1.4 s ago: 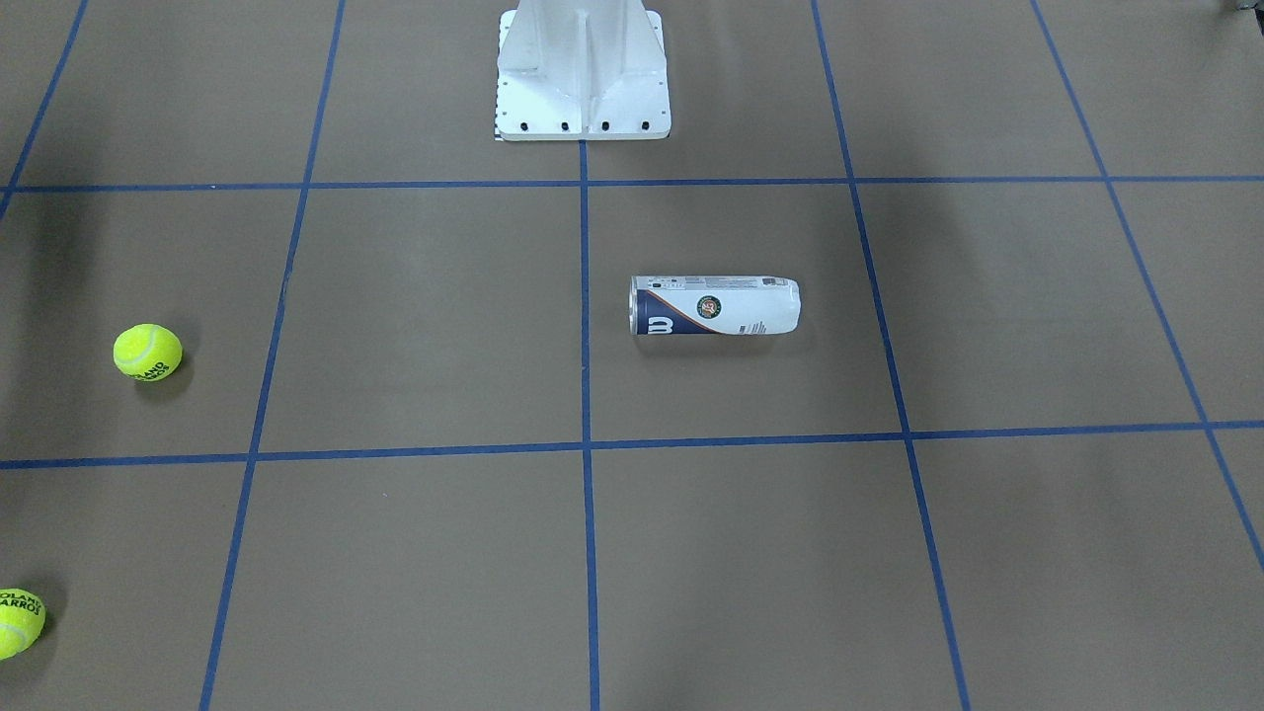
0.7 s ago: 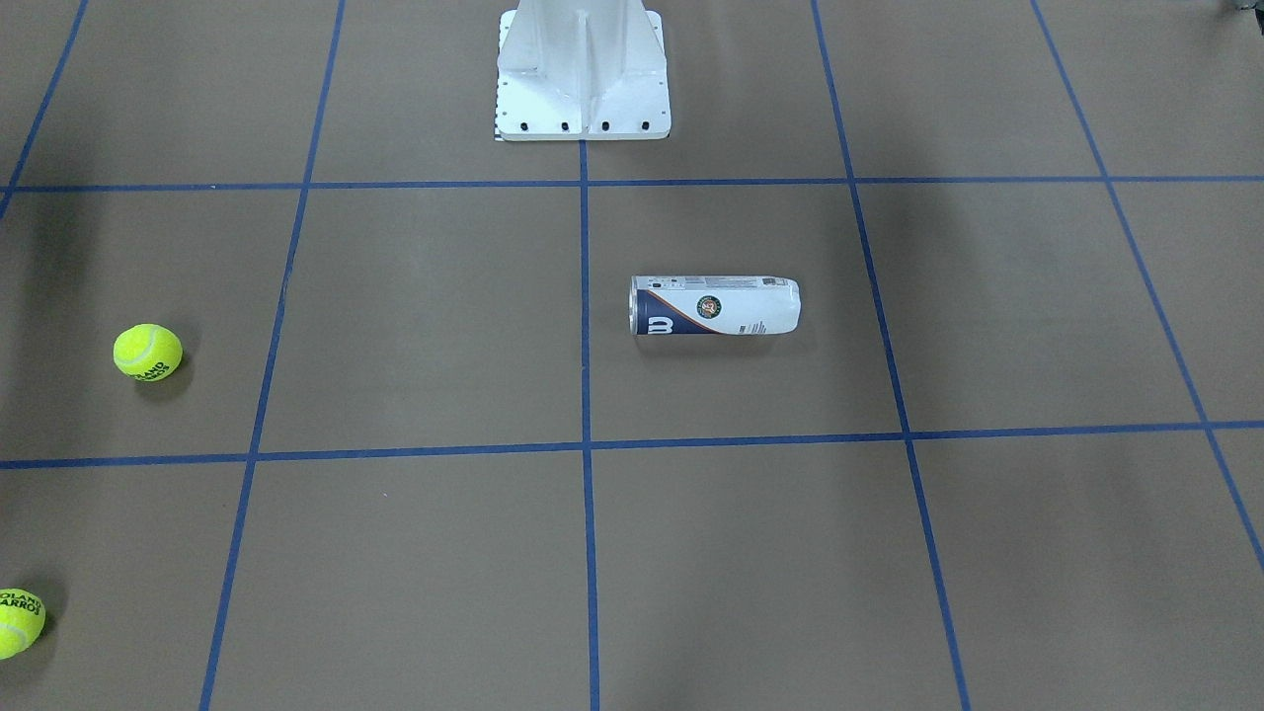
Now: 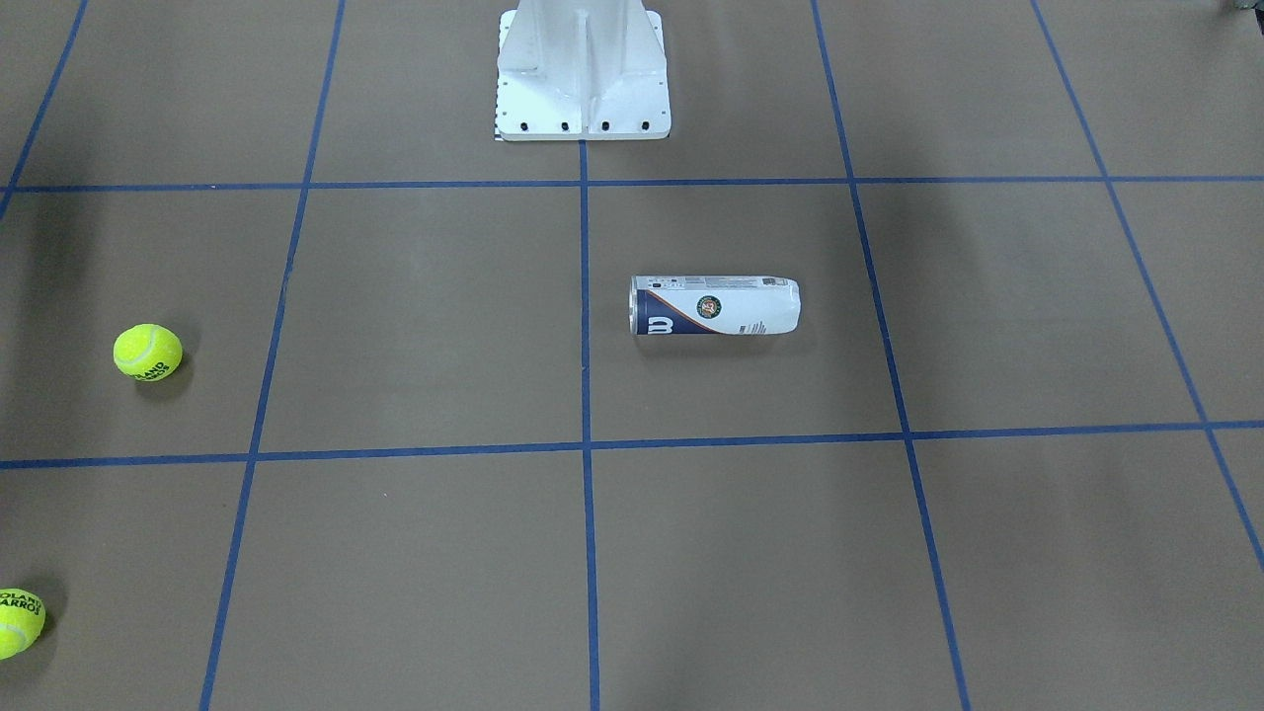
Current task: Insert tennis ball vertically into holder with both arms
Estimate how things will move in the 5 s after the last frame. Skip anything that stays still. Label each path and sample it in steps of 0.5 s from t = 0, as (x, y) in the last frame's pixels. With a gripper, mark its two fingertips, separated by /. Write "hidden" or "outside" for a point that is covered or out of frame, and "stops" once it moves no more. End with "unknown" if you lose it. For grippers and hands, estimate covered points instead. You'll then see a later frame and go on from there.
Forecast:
robot's left gripper: outside outside outside/(1205, 299) (1066, 350)/(993, 297) (818, 329)/(771, 267) (690, 307)/(666, 249) (654, 299)/(643, 244) (629, 307)/(626, 256) (629, 312)/(627, 262) (633, 319)/(631, 269) (634, 329)/(631, 279)

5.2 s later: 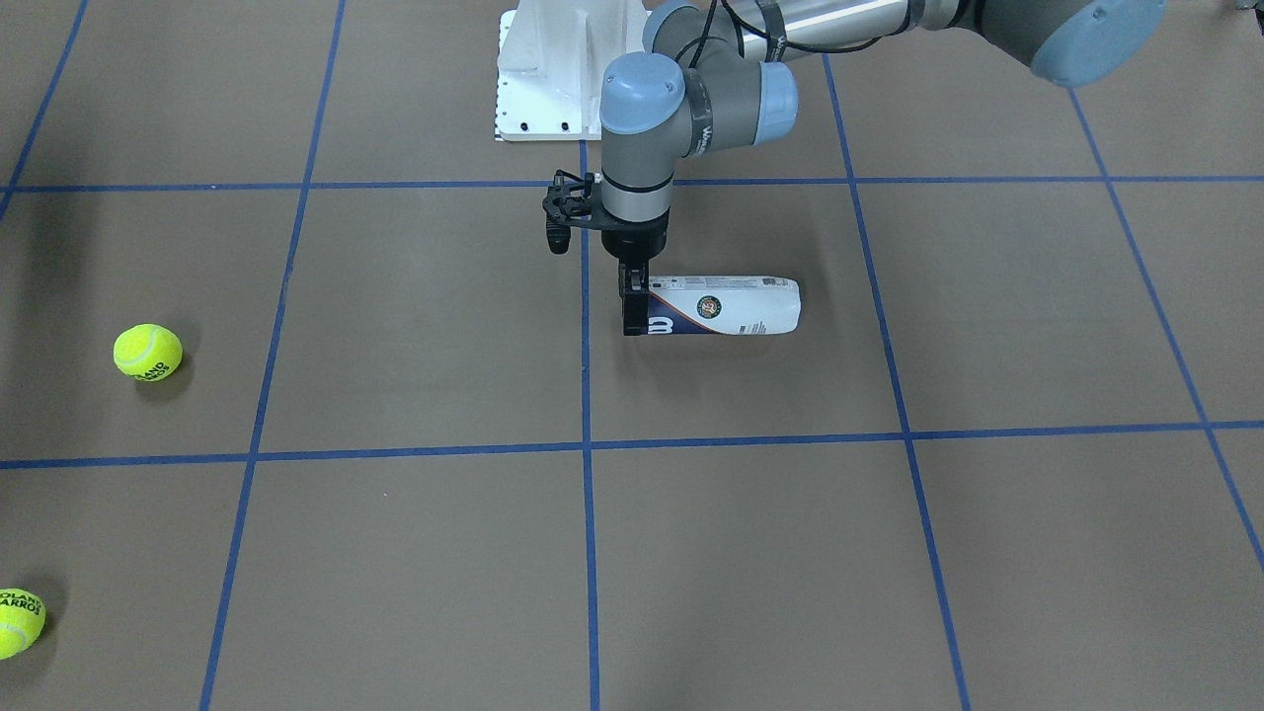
white and blue tennis ball can: (715, 306) (715, 306) (713, 306) (688, 310) (663, 314) (600, 307) (553, 298) (529, 296) (538, 305) (547, 312) (554, 312)
robot's left gripper: (632, 333)/(630, 284) (634, 337)/(632, 288) (636, 338)/(633, 292) (631, 343)/(629, 303) (588, 338)/(581, 297) (522, 314)/(490, 274) (505, 281)/(453, 240) (545, 295)/(488, 255) (557, 314)/(501, 276) (552, 307)/(497, 268) (560, 301)/(505, 260)
robot's right gripper: outside outside outside outside outside outside outside outside (16, 318)/outside (56, 318)/outside (74, 321)/outside

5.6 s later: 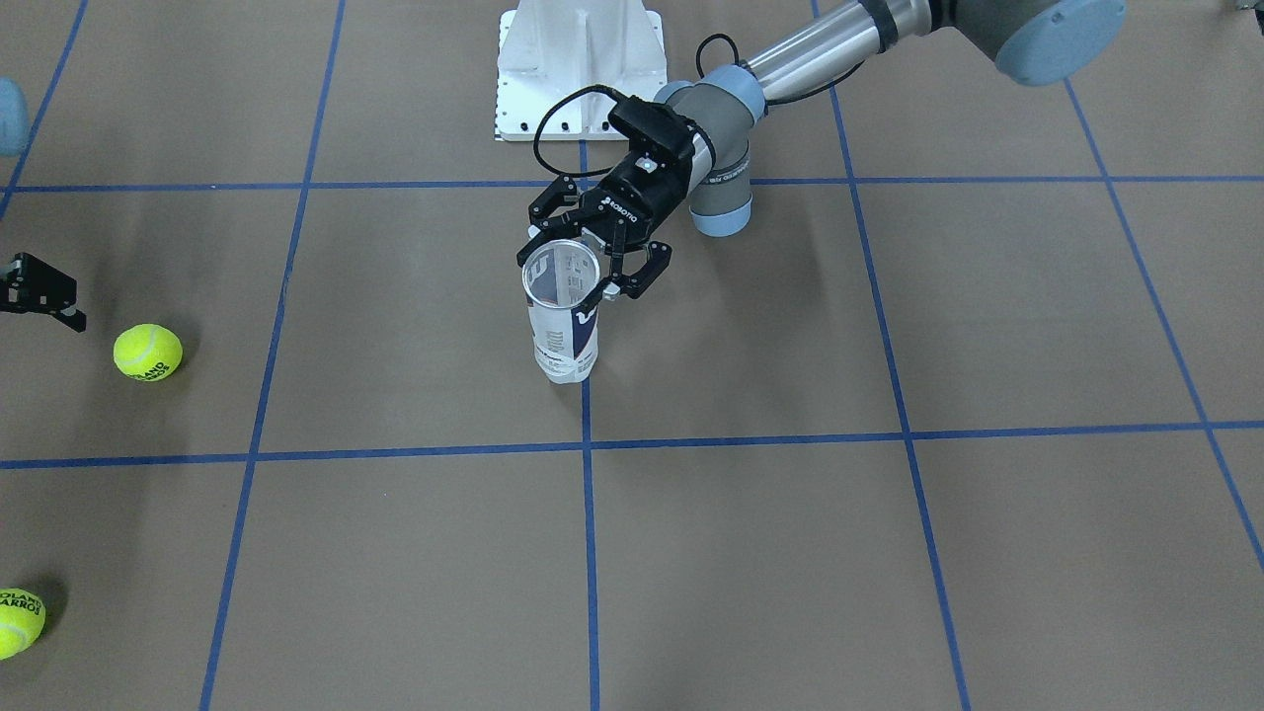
yellow tennis ball: (148, 352) (148, 352) (148, 352) (148, 352) (149, 352) (150, 352) (188, 341) (237, 327) (307, 305) (425, 262) (519, 249)
robot's right gripper: (75, 323)/outside (78, 323)/outside (111, 322)/(31, 345) (157, 323)/(80, 344) (174, 337)/(97, 358) (177, 346)/(114, 364) (187, 344)/(132, 358) (246, 334)/(185, 346) (345, 307)/(283, 313) (460, 265)/(399, 269) (565, 259)/(503, 259)

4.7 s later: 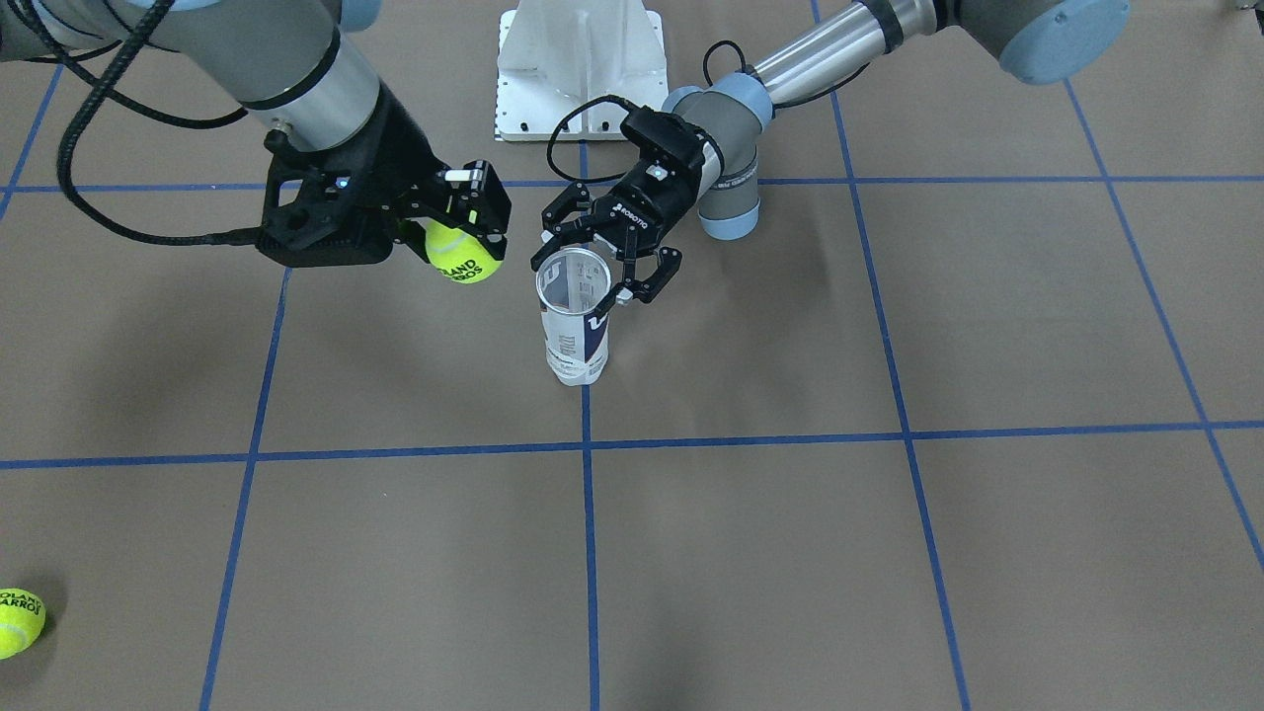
yellow tennis ball: (466, 247) (547, 250) (568, 249) (571, 249) (572, 264) (577, 354) stops
robot's right gripper: (498, 255)/(437, 258) (582, 260)/(520, 260) (597, 260)/(537, 260) (600, 256)/(541, 256) (603, 257)/(535, 257) (608, 257)/(525, 257) (564, 285)/(481, 284) (393, 366)/(306, 369) (158, 484)/(59, 485) (35, 587)/outside (52, 612)/outside

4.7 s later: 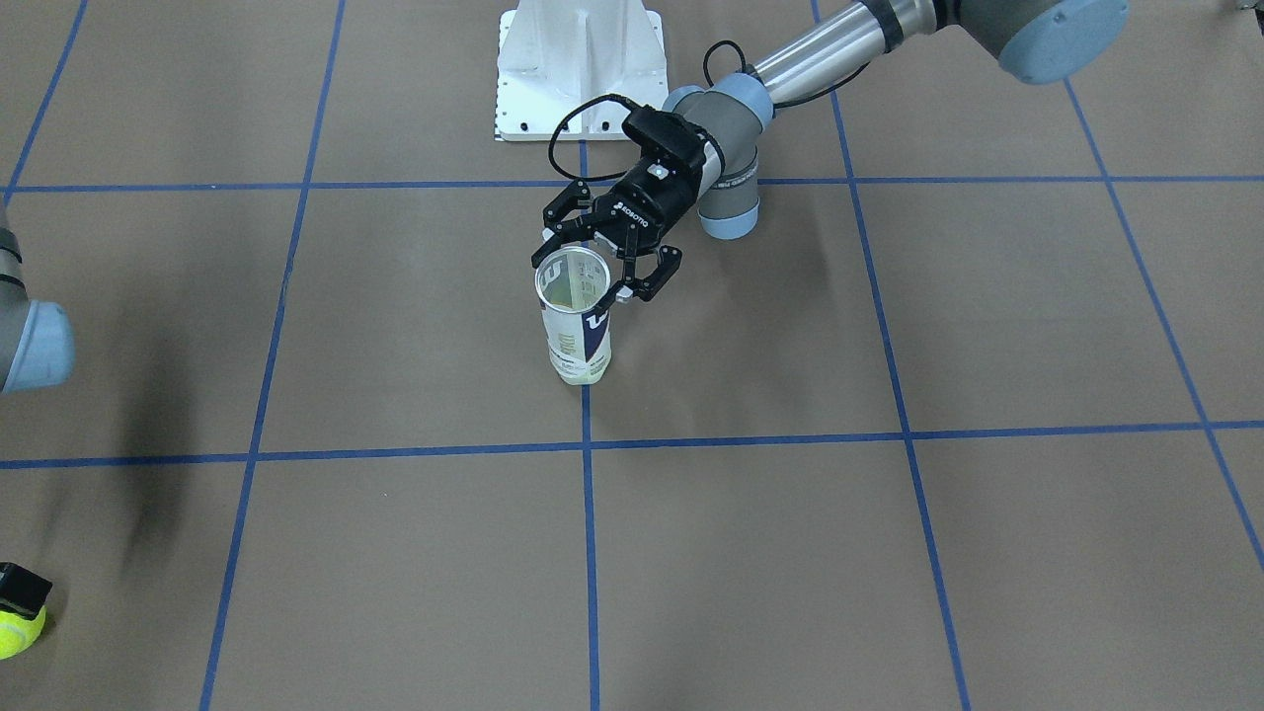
yellow tennis ball: (10, 622) (10, 622) (11, 621) (28, 608) (45, 595) (72, 572) (270, 368) (402, 289) (528, 218) (555, 238) (566, 268)
robot's right gripper: (33, 604)/outside (58, 609)/outside (56, 611)/outside (43, 622)/outside (32, 630)/outside (105, 582)/(33, 575) (298, 379)/(238, 364) (476, 265)/(422, 252) (556, 227)/(501, 216) (583, 246)/(528, 234) (600, 263)/(545, 253)

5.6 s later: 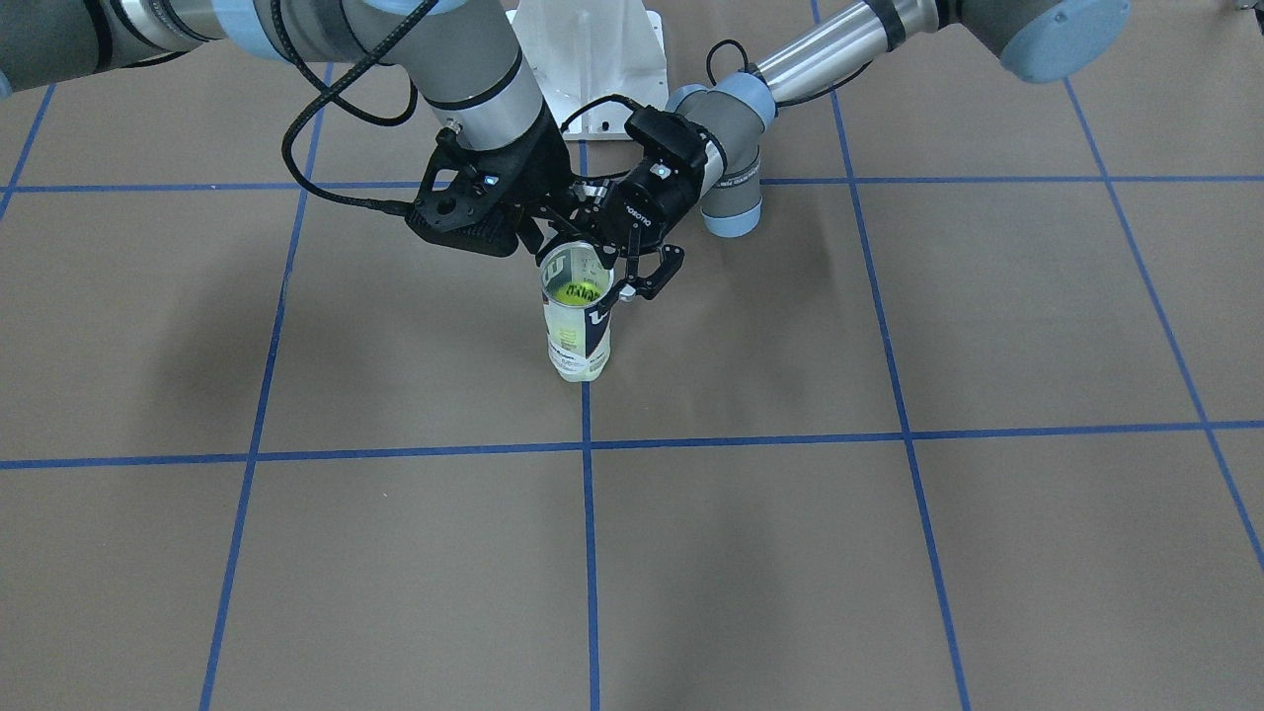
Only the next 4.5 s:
robot's left gripper: (596, 309)/(540, 267) (596, 308)/(539, 266) (609, 304)/(545, 256) (728, 268)/(657, 221) (871, 286)/(790, 251) (993, 364)/(904, 347) (1107, 453)/(1022, 444) (1205, 412)/(1128, 406) (1262, 356)/(1200, 356) outside/(1235, 317)
robot's right gripper: (606, 263)/(539, 250) (606, 262)/(530, 246) (547, 279)/(472, 262) (438, 320)/(361, 304) (279, 367)/(194, 354) (161, 401)/(66, 394) (72, 453)/outside outside outside outside

